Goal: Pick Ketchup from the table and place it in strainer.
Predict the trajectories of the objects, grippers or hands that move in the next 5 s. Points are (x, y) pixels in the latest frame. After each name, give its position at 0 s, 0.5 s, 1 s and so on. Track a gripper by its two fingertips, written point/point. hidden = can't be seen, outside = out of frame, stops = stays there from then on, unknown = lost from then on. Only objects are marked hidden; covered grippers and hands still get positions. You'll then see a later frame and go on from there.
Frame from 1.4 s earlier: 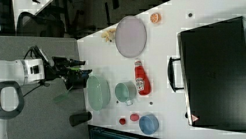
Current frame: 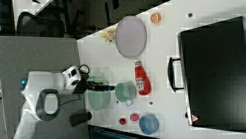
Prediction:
red ketchup bottle: (142, 79) (142, 79) (142, 79) (142, 78) (139, 78) (118, 80) (96, 81) (78, 83) (86, 87) (94, 90) (98, 93)
robot gripper: (115, 88)/(107, 88) (123, 84)/(117, 84) (134, 83)/(128, 83) (142, 84)/(137, 83) (145, 85)/(141, 84) (124, 87)/(119, 87) (103, 89)/(97, 89) (84, 91)/(79, 91) (89, 94)/(85, 95) (94, 98)/(90, 98) (95, 98)/(90, 98)

